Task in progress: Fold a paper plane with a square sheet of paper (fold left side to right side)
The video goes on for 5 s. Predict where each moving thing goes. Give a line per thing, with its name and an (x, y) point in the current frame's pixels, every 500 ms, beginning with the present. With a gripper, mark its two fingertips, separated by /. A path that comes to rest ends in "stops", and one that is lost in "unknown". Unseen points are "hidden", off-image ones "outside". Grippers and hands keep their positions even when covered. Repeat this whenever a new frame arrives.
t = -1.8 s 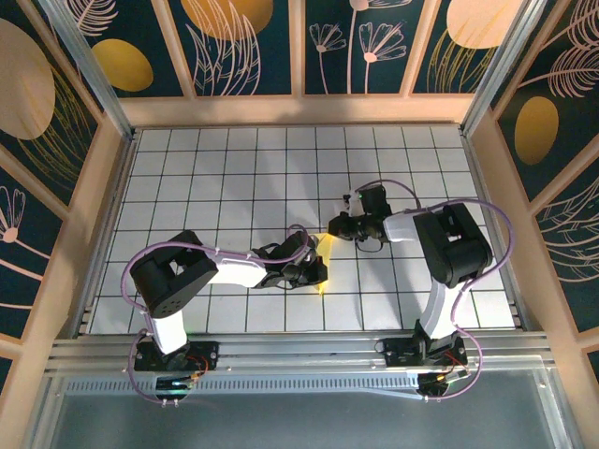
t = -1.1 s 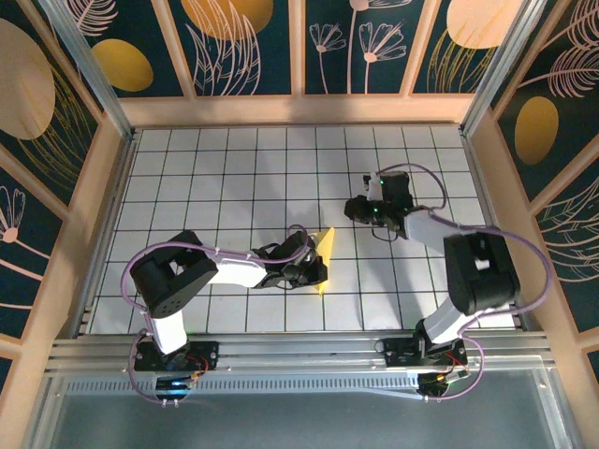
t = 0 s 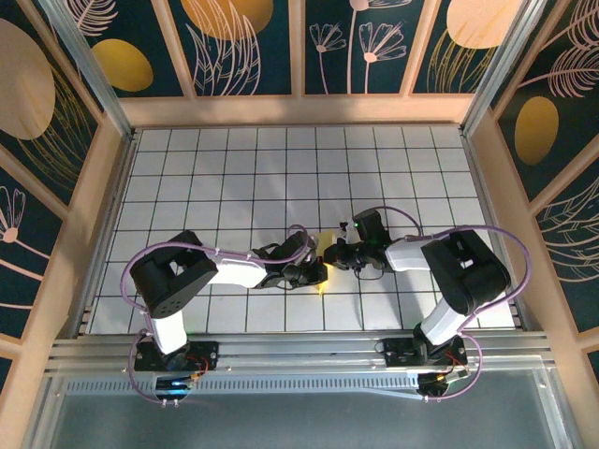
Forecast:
robot's left gripper: (324, 276)/(324, 276) (324, 275)/(324, 275) (319, 273)/(320, 273) (327, 274)/(328, 274) (326, 280)/(326, 280) (324, 285)/(324, 285) (323, 287)/(323, 287) (323, 288)/(323, 288) (324, 290)/(324, 290) (318, 297)/(319, 297) (318, 284)/(319, 283)

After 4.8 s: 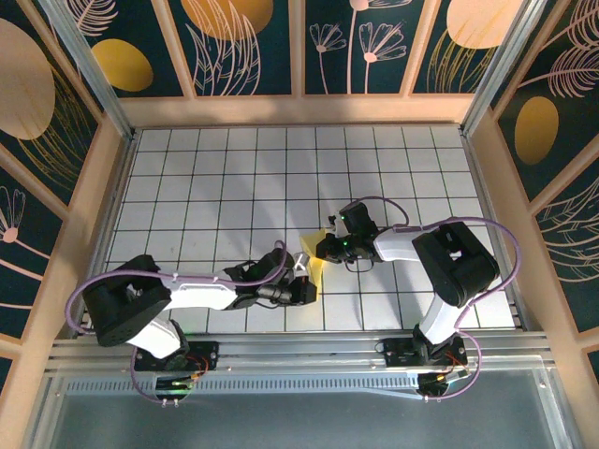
robot's left gripper: (317, 296)/(317, 296) (327, 278)/(327, 278) (325, 283)/(326, 283) (324, 286)/(324, 286) (322, 293)/(322, 293) (321, 296)/(322, 296) (316, 307)/(317, 307) (292, 251)/(294, 251) (258, 245)/(264, 244) (242, 246)/(255, 242) (218, 230)/(238, 221)
robot's right gripper: (317, 256)/(317, 256) (317, 256)/(317, 256) (317, 256)/(317, 256) (317, 256)/(317, 256) (317, 256)/(317, 256) (317, 256)/(317, 256) (316, 254)/(316, 255) (319, 225)/(329, 227) (319, 246)/(335, 246) (326, 242)/(326, 242) (305, 221)/(306, 221)

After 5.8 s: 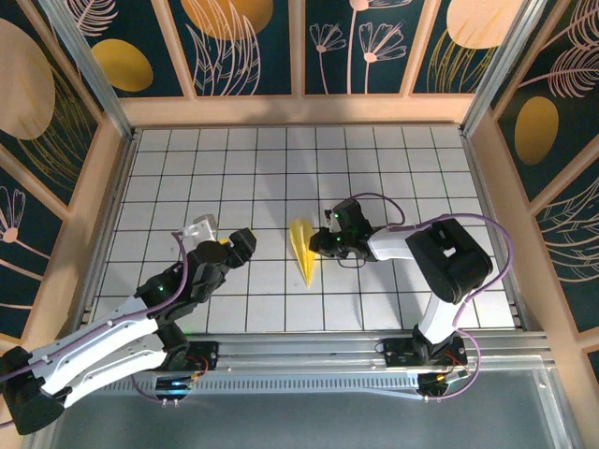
yellow paper plane: (303, 246) (306, 246) (308, 247) (309, 247) (309, 246) (308, 245) (307, 239) (306, 216) (306, 193) stops
robot's left gripper: (227, 240)/(248, 231) (232, 240)/(253, 232) (230, 241)/(254, 231) (228, 243)/(253, 233) (226, 246)/(250, 235) (226, 246)/(250, 235) (224, 247)/(249, 236) (226, 249)/(252, 239) (228, 247)/(257, 240) stops
robot's right gripper: (310, 247)/(310, 247) (316, 248)/(322, 249) (318, 238)/(329, 239) (305, 254)/(319, 255) (307, 257)/(316, 257) (310, 262)/(314, 262) (312, 245)/(313, 245) (313, 204)/(313, 204) (307, 203)/(308, 203) stops

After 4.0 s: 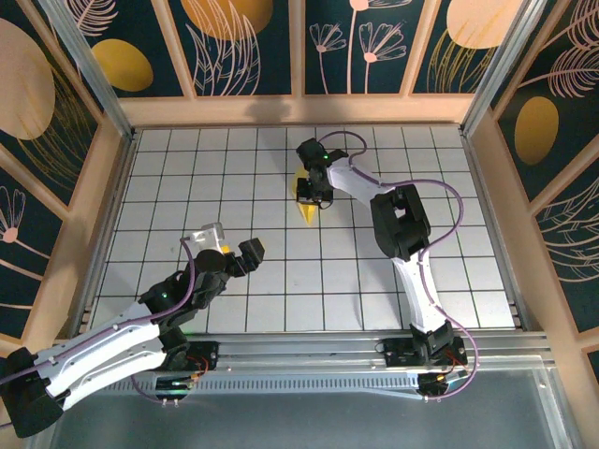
robot's left gripper: (228, 247)/(257, 240) (229, 247)/(258, 241) (230, 248)/(259, 242) (228, 249)/(257, 242) (228, 249)/(257, 242) (227, 247)/(257, 240) (224, 242)/(254, 234) (202, 221)/(232, 208) (159, 205)/(191, 189) (147, 216)/(180, 201) (155, 214)/(189, 204)
robot's right gripper: (307, 203)/(308, 203) (307, 206)/(308, 206) (305, 205)/(310, 206) (303, 205)/(311, 206) (302, 206)/(310, 208) (299, 208)/(310, 210) (298, 198)/(311, 200) (339, 181)/(359, 184) (400, 200)/(433, 209) (417, 212)/(449, 222) (408, 216)/(439, 224)

